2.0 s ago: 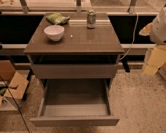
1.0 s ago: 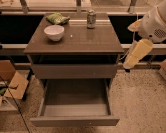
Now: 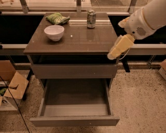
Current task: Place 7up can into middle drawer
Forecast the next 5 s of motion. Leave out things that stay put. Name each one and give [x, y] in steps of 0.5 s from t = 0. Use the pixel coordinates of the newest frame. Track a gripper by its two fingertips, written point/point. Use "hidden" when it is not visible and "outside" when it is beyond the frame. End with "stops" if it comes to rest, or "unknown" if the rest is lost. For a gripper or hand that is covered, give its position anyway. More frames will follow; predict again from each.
robot gripper with yellow fingers: [110, 57]/[119, 24] [100, 50]/[113, 22] [96, 45]/[111, 20] [94, 40]/[109, 18] [93, 37]/[108, 17] [91, 35]/[105, 16] [86, 32]/[100, 16] [84, 30]/[97, 15] [83, 26]/[95, 14] [81, 24]/[93, 13] [79, 22]/[90, 13]

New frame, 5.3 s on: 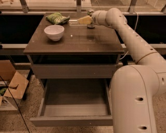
green and silver 7up can: [91, 19] [91, 19] [91, 19] [92, 18] [93, 15] [94, 15] [97, 15] [99, 20] [96, 34] [97, 38] [96, 40]
robot gripper with yellow fingers: [78, 21]/[89, 12] [80, 19]/[89, 12] [81, 16]/[89, 11] [86, 14]/[90, 11] [88, 11]/[91, 9] [87, 12]/[91, 9] [90, 12]/[95, 8] [92, 17]/[97, 12] [89, 31]/[95, 26] [90, 36]/[96, 30] [89, 37]/[95, 31]

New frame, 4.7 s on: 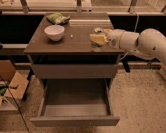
green and silver 7up can: [98, 40] [96, 42] [95, 49] [94, 57] [93, 67] [94, 76] [95, 79] [94, 81] [92, 87] [90, 92] [88, 96]
robot gripper with yellow fingers: [91, 37]/[96, 31] [89, 39]/[95, 33] [88, 47]/[93, 40] [87, 56]/[92, 48] [86, 66]/[92, 59] [87, 75]/[93, 68] [88, 78]/[94, 72] [87, 80]/[93, 74] [86, 86]/[90, 79] [84, 91]/[88, 84] [82, 96]/[87, 89]

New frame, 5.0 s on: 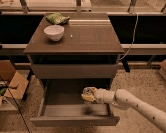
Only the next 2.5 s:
green and silver 7up can: [88, 96] [87, 98] [87, 100] [88, 100] [87, 101] [87, 101]
robot gripper with yellow fingers: [82, 96]/[87, 89] [81, 98]/[86, 91] [82, 99]/[87, 93] [83, 99]/[88, 93] [82, 99]/[87, 94] [81, 100]/[87, 94]

